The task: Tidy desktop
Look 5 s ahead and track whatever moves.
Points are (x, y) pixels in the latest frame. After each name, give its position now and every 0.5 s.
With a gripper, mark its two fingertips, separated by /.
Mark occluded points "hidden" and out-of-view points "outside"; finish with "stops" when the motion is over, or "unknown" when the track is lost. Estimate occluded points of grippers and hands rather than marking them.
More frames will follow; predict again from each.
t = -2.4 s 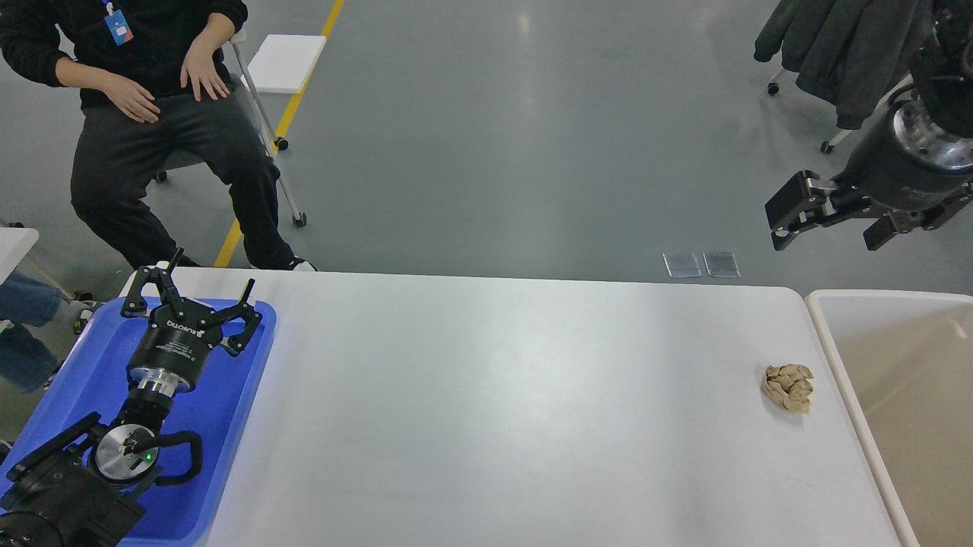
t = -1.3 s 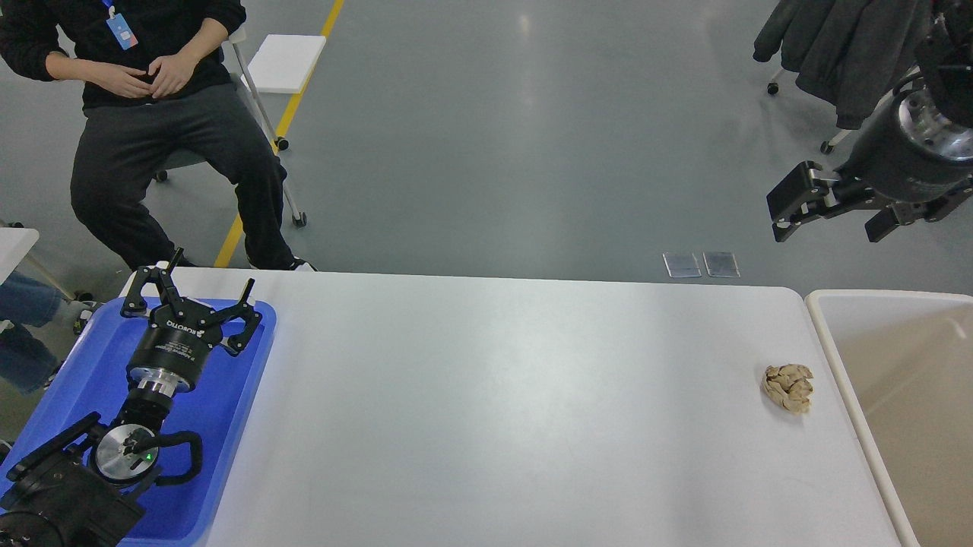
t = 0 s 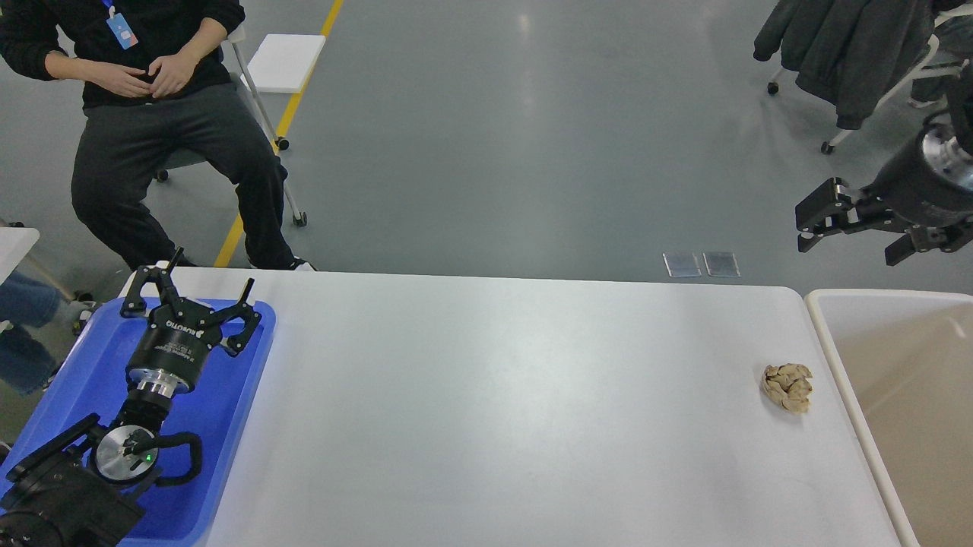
robot's right gripper: (782, 237)/(859, 251) (799, 284)/(873, 298) (780, 314)/(851, 324) (749, 329)/(815, 347) (756, 334)/(821, 355) (753, 355)/(817, 367) (742, 355)/(802, 368) (745, 357)/(806, 368) (756, 357)/(816, 371) (753, 361)/(811, 377) (754, 363)/(803, 378)

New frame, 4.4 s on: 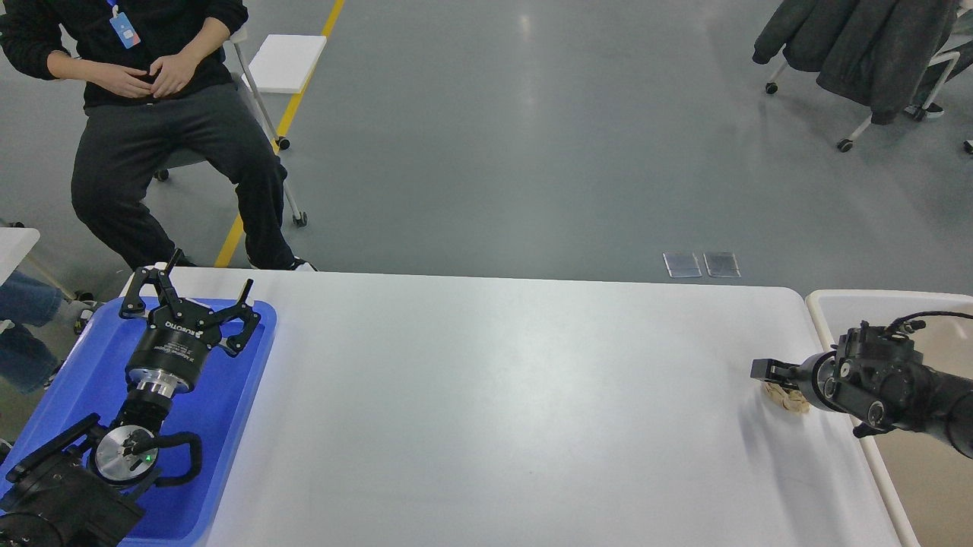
crumpled brown paper ball: (788, 387) (785, 388) (782, 389) (776, 385) (786, 354) (798, 328) (807, 305) (820, 270) (837, 235) (876, 231) hidden
robot's right gripper: (754, 360)/(813, 375) (754, 363)/(804, 379) (769, 367)/(769, 367) (763, 368)/(763, 368) (766, 333)/(766, 333) (778, 310)/(778, 310) (774, 279)/(774, 279) (778, 248)/(778, 248) (790, 207)/(790, 207) (823, 204)/(823, 204) (905, 233)/(905, 233)

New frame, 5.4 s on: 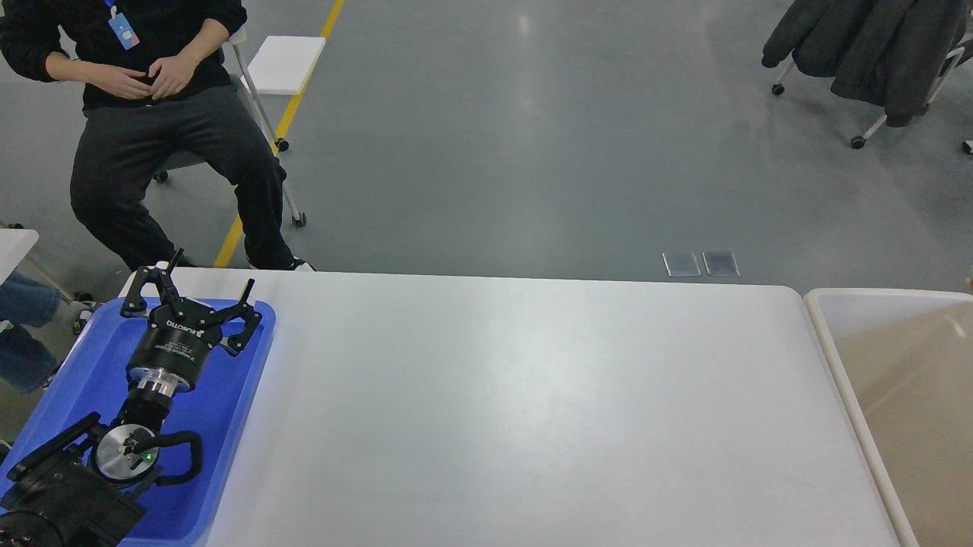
robot's right gripper: (965, 264)/(965, 264) outside outside (968, 359)/(968, 359) (963, 368)/(963, 368) (940, 374)/(952, 377) (923, 353)/outside (928, 325)/outside (943, 257)/outside (877, 160)/(857, 217) (787, 172)/(737, 216)

